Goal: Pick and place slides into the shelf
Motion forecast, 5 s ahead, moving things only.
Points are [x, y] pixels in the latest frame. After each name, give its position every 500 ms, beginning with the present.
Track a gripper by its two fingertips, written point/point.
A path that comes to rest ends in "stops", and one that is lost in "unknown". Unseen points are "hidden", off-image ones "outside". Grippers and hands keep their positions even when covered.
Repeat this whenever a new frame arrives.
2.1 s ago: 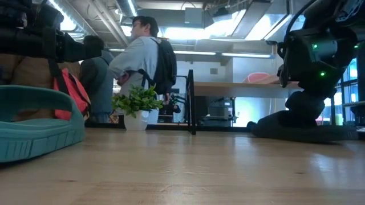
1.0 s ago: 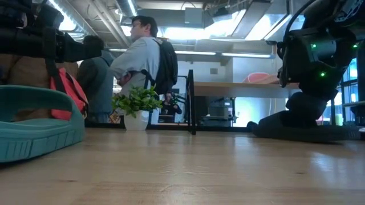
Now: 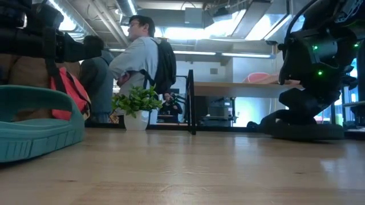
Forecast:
robot's right gripper: [308, 119]/[308, 119] [307, 120]/[308, 119] [304, 122]/[310, 118] [303, 121]/[311, 118] [301, 105]/[304, 101] [345, 110]/[332, 106] [340, 129]/[327, 123] [329, 129]/[319, 124] [333, 141]/[326, 137] [321, 137]/[320, 136] [308, 131]/[307, 130]

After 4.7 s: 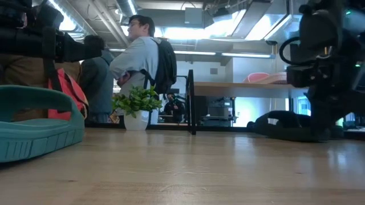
black slide sandal: [306, 127] [304, 127] [302, 127] [300, 126] [299, 126] [298, 126] [298, 126] [313, 127] stops
black slide sandal: [282, 126] [280, 126] [278, 125] [276, 125] [274, 125] [273, 125] [272, 125] [278, 126] stops
robot's right gripper: [313, 134]/[313, 133] [304, 129]/[303, 129] [293, 127]/[293, 127] [285, 126]/[284, 126] [282, 125]/[282, 125] [281, 124]/[280, 124] [280, 124]/[280, 124] [291, 128]/[290, 127] stops

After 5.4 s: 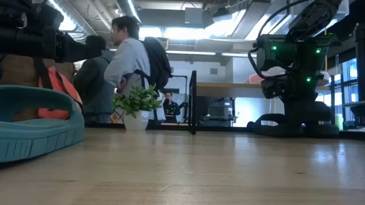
robot's left gripper: [99, 52]/[99, 52] [99, 52]/[99, 51] [99, 52]/[99, 52] [99, 52]/[99, 51] [99, 52]/[99, 51] [98, 47]/[93, 45] [98, 46]/[88, 38] [93, 39]/[76, 27] [97, 33]/[80, 26] [89, 35]/[68, 31] [63, 69]/[40, 74]
robot's right gripper: [291, 130]/[287, 125] [290, 130]/[287, 124] [292, 120]/[289, 114] [264, 100]/[263, 97] [229, 70]/[229, 71] [217, 80]/[217, 80] [216, 77]/[217, 78] [216, 79]/[218, 80] [214, 85]/[216, 85] [217, 93]/[219, 91] [220, 97]/[222, 95]

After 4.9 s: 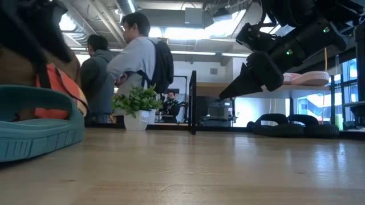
teal slide sandal: [38, 125] [38, 125] [39, 116] [40, 107] [53, 98] [114, 90] [175, 83] [202, 90] [208, 107] [214, 124] [215, 128]
robot's left gripper: [72, 59]/[49, 62] [54, 88]/[32, 104] [48, 99]/[34, 110] [43, 103]/[41, 104] [62, 74]/[62, 75] [112, 60]/[112, 60] [190, 58]/[190, 58] [211, 91]/[211, 91] [215, 100]/[216, 101] [218, 102]/[219, 107] [216, 90]/[217, 102]
robot's right gripper: [220, 97]/[222, 95] [220, 97]/[222, 95] [220, 97]/[222, 95] [220, 97]/[222, 95] [220, 94]/[222, 93] [253, 68]/[252, 71] [278, 79]/[277, 81] [290, 87]/[289, 89] stops

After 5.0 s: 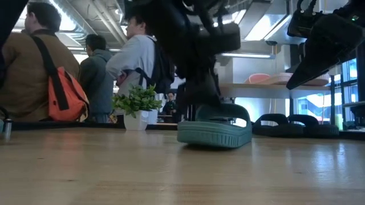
teal slide sandal: [215, 128] [215, 128] [215, 128] [215, 128] [215, 128] [215, 128] [215, 128] [215, 128] [215, 128] [224, 125] [234, 121]
robot's left gripper: [216, 90]/[217, 102] [191, 57]/[189, 61] [146, 16]/[143, 11] [113, 33]/[108, 26] [103, 40]/[97, 33] [100, 31]/[94, 23] [100, 30]/[94, 23] [100, 31]/[94, 23] [100, 31]/[94, 24] [99, 36]/[93, 29] [99, 36]/[93, 29]
robot's right gripper: [289, 86]/[288, 88] [284, 81]/[284, 84] [277, 72]/[276, 76] [272, 64]/[271, 69] [267, 56]/[265, 61] [265, 49]/[262, 59] [245, 29]/[245, 35] [226, 56]/[228, 53] [218, 103]/[223, 90] [223, 121]/[228, 108] [227, 119]/[229, 115]

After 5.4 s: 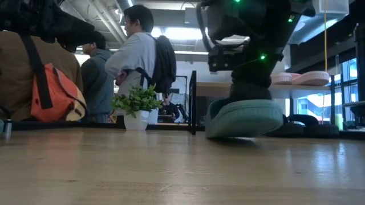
teal slide sandal: [243, 118] [263, 88] [279, 104] [272, 114] [265, 124] [263, 128] stops
robot's right gripper: [233, 115]/[233, 114] [253, 75]/[253, 74] [266, 93]/[266, 92] [255, 109]/[255, 108] [254, 121]/[254, 120] [254, 123]/[254, 118] [253, 125]/[252, 118] [257, 128]/[256, 121] [256, 124]/[253, 115] [257, 108]/[255, 99] [280, 105]/[270, 96]

